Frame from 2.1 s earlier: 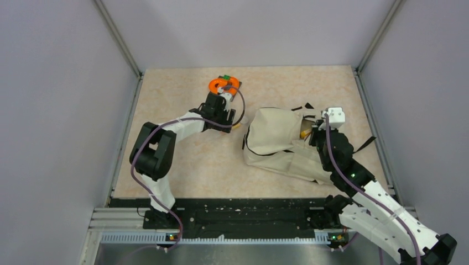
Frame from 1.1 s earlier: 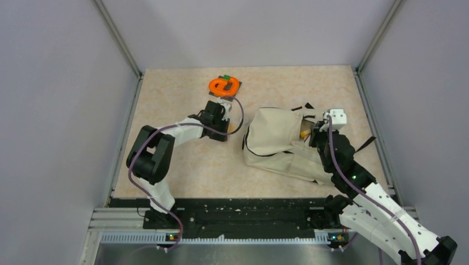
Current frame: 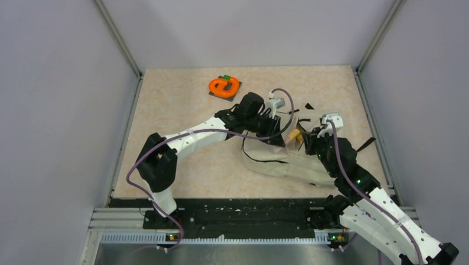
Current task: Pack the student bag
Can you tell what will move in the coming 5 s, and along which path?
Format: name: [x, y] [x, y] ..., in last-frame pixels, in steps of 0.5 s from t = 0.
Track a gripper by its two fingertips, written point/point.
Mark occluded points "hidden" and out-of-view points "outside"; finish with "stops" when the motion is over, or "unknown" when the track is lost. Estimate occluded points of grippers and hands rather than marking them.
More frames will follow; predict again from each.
robot's left gripper: [281, 144]/[284, 145] [292, 142]/[295, 143] [305, 143]/[308, 143] [284, 134]/[298, 138] [229, 107]/[248, 108] [224, 119]/[240, 120] [230, 117]/[243, 118] [231, 117]/[241, 118] [229, 120]/[234, 121] [223, 129]/[225, 129] [271, 132]/[273, 132]

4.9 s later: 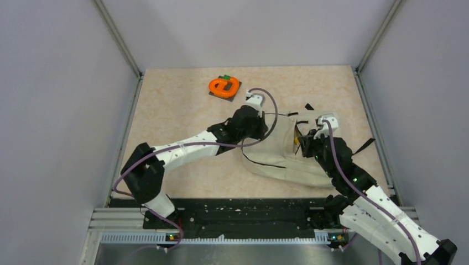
robot's left gripper: [264, 128]/[266, 128] [288, 143]/[290, 143] [302, 142]/[304, 143] [279, 145]/[292, 149] [275, 136]/[290, 140] [268, 122]/[282, 125] stops
robot's right gripper: [299, 136]/[300, 136] [299, 136]/[300, 136] [301, 138]/[302, 138] [299, 146]/[299, 146] [294, 151]/[296, 152] [289, 131]/[308, 131] [296, 116]/[313, 118] [302, 121]/[309, 122] [300, 122]/[306, 122] [299, 123]/[304, 123] [297, 119]/[305, 121]

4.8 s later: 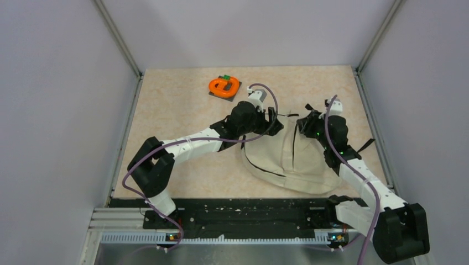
beige backpack: [294, 152] [294, 152] [294, 152] [294, 153] [294, 155] [292, 157] [291, 158] [277, 156] [258, 153] [240, 149] [235, 145]
robot's left gripper: [269, 123]/[283, 126] [269, 123]/[283, 126] [277, 122]/[290, 124] [285, 121]/[297, 122] [282, 117]/[294, 119] [283, 133]/[296, 139] [288, 141]/[288, 141] [249, 133]/[249, 133] [233, 131]/[233, 131] [231, 128]/[231, 128] [229, 121]/[229, 121]
robot's right gripper: [299, 120]/[305, 121] [298, 119]/[304, 121] [298, 120]/[298, 121] [293, 140]/[293, 140] [289, 155]/[289, 155] [288, 156]/[288, 156] [285, 155]/[286, 155] [256, 147]/[257, 147] [240, 166]/[240, 166] [246, 173]/[246, 173] [247, 196]/[247, 196]

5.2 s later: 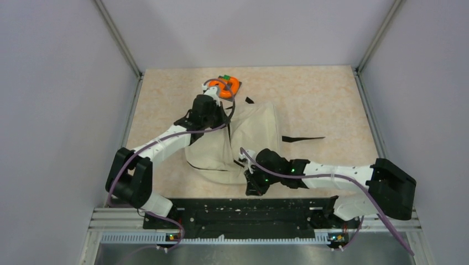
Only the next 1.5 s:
robot's left gripper: [228, 120]/[228, 120] [207, 114]/[224, 113] [155, 118]/[176, 109] [138, 133]/[161, 123]
robot's right gripper: [246, 193]/[247, 192] [253, 146]/[268, 140] [313, 111]/[332, 116] [335, 117]/[357, 125]

